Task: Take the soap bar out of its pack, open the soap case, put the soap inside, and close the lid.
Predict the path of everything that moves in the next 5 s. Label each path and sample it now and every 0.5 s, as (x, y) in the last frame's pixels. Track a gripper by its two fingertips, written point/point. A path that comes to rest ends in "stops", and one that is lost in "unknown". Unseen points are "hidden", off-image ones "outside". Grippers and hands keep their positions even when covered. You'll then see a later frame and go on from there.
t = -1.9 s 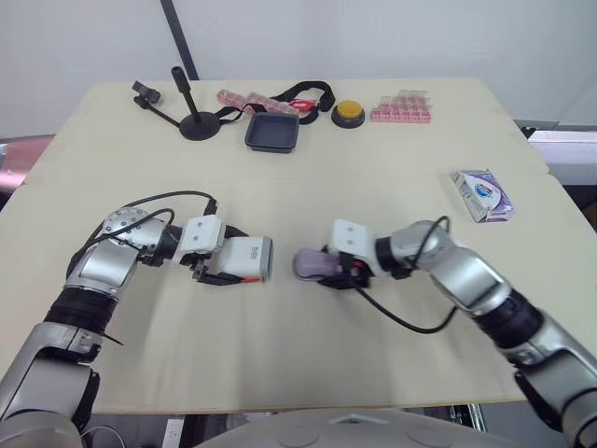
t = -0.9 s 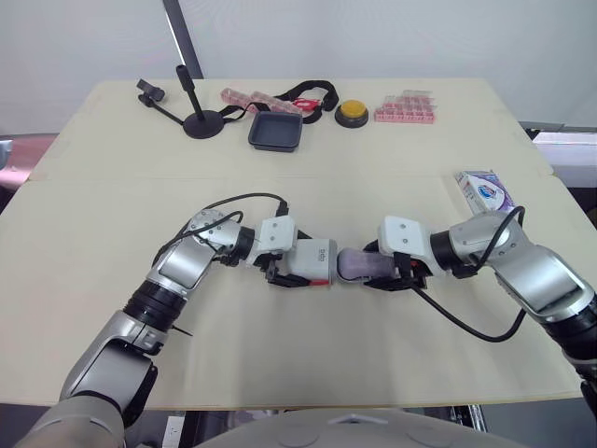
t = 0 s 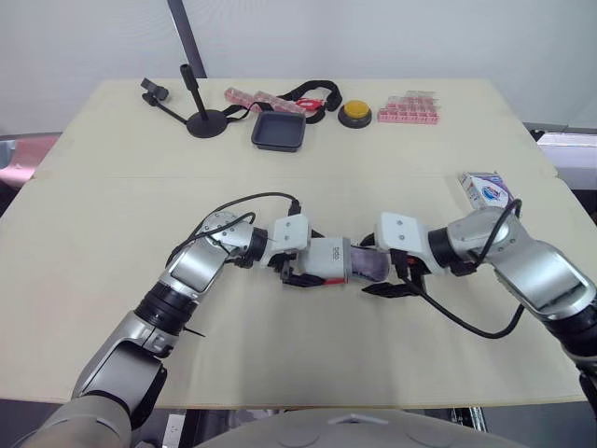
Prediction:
purple soap bar: (359, 262) (359, 261) (345, 259) (331, 258) (333, 255) (333, 254) (333, 254) (337, 252) (339, 249) (341, 250) (373, 249)
white soap case body with red tab: (323, 259) (323, 259) (324, 258) (325, 258) (326, 254) (326, 254) (326, 255) (330, 252) (332, 250) (335, 251) (367, 251)
left gripper: (329, 241)/(325, 281) (329, 241)/(326, 281) (330, 240)/(326, 280) (330, 240)/(326, 279) (332, 236)/(329, 277) (333, 233)/(329, 276) (334, 233)/(329, 276) (337, 231)/(332, 275) (339, 229)/(334, 273) (340, 226)/(337, 276) (326, 221)/(327, 261)
right gripper: (358, 245)/(361, 289) (402, 255)/(400, 298) (386, 259)/(385, 282) (369, 262)/(369, 266) (384, 262)/(382, 273) (378, 264)/(367, 280) (360, 261)/(345, 273) (352, 261)/(338, 269) (346, 260)/(335, 265) (348, 260)/(338, 266) (382, 254)/(373, 268)

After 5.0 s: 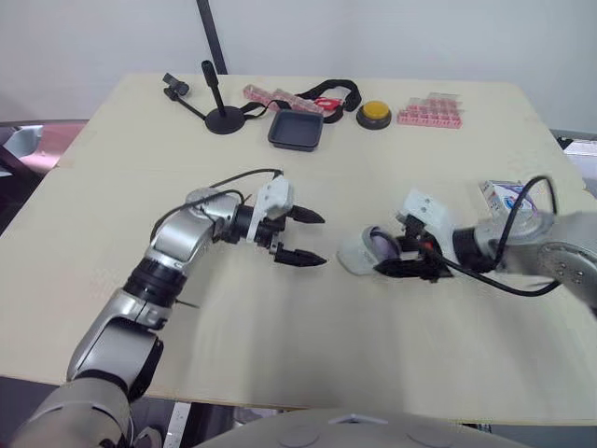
purple soap bar: (373, 249) (372, 245) (370, 244) (368, 244) (364, 244) (358, 245) (339, 252) (332, 255) stops
white soap case body with red tab: (367, 251) (369, 247) (367, 245) (366, 245) (362, 246) (356, 248) (338, 256) (331, 259) stops
white soap case lid: (470, 264) (469, 261) (466, 258) (464, 256) (464, 256) (464, 256) (464, 256) (467, 258) (467, 258) (457, 254) (463, 256)
left gripper: (326, 221)/(327, 261) (354, 223)/(356, 267) (366, 223)/(370, 269) (368, 228)/(372, 263) (361, 231)/(365, 259) (350, 230)/(355, 259) (331, 238)/(337, 268) (323, 241)/(330, 271) stops
right gripper: (382, 254)/(373, 268) (384, 249)/(379, 264) (383, 247)/(379, 262) (381, 247)/(377, 262) (381, 241)/(377, 265) (381, 230)/(377, 270) (367, 248)/(365, 298) (387, 246)/(379, 294) (518, 240)/(488, 273) (570, 272)/(543, 303) (512, 246)/(496, 282)

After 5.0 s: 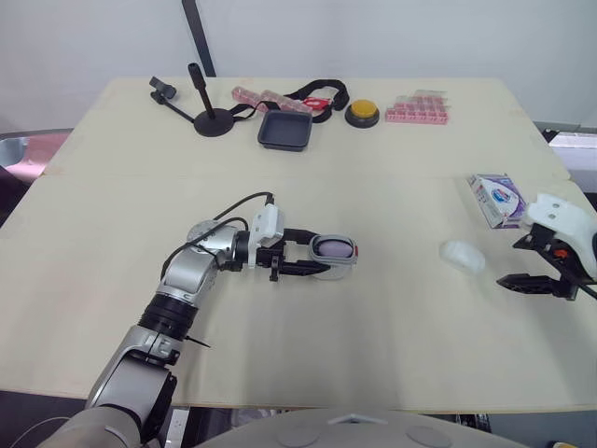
white soap case lid: (463, 256) (461, 254) (460, 253) (460, 251) (416, 221) (364, 223) (349, 229) (344, 233) (343, 234) stops
left gripper: (325, 238)/(331, 267) (326, 240)/(332, 269) (327, 241)/(334, 270) (328, 242)/(335, 271) (331, 234)/(338, 262) (334, 233)/(339, 262) stops
right gripper: (512, 246)/(496, 282) (491, 244)/(476, 276) (470, 242)/(456, 270) (466, 240)/(454, 264) (420, 207)/(414, 237) (366, 207)/(365, 240) (352, 212)/(352, 244) (347, 216)/(348, 248) (345, 217)/(346, 248) (344, 221)/(348, 261) (343, 221)/(348, 263)

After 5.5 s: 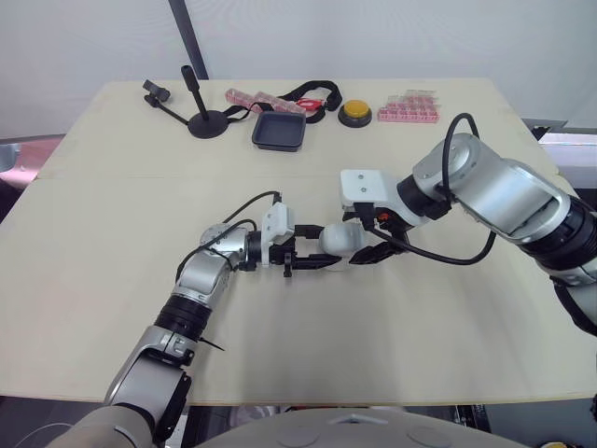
right gripper: (342, 219)/(349, 262) (342, 214)/(349, 256) (340, 213)/(347, 255) (372, 222)/(376, 265) (394, 228)/(395, 269) (401, 228)/(398, 261) (401, 228)/(396, 250) (374, 227)/(374, 231) (368, 234)/(368, 237) (366, 239)/(366, 242) (367, 233)/(367, 236)

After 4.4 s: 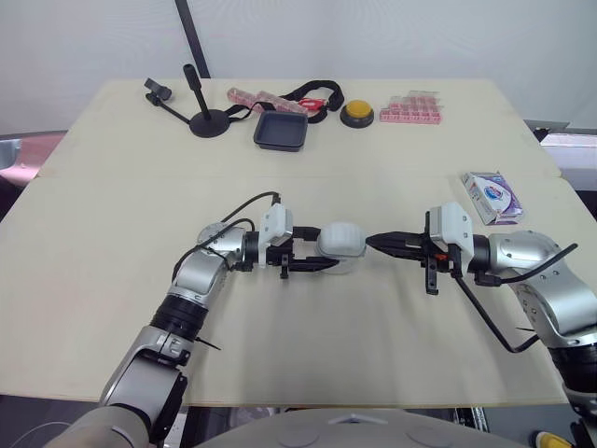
white soap case body with red tab: (340, 252) (340, 252) (340, 252) (340, 253) (340, 253) (340, 254) (340, 255) (337, 259) (323, 273) (321, 283) (322, 280)
white soap case lid: (342, 239) (341, 239) (341, 239) (341, 240) (341, 240) (341, 241) (340, 243) (338, 242) (324, 241) (321, 249) (321, 248)
left gripper: (334, 234)/(340, 262) (334, 234)/(340, 262) (334, 234)/(340, 262) (334, 234)/(340, 262) (334, 235)/(340, 263) (334, 235)/(340, 263) (334, 236)/(340, 264) (331, 239)/(337, 265) (320, 250)/(325, 265) (320, 264)/(325, 275) (325, 267)/(331, 276)
right gripper: (366, 239)/(366, 242) (366, 239)/(366, 242) (373, 208)/(373, 211) (342, 221)/(342, 224) (341, 223)/(341, 226) (341, 225)/(341, 228) (345, 228)/(345, 230) (361, 231)/(361, 241) (368, 250)/(368, 301) (367, 246)/(366, 302) (364, 242)/(364, 298)

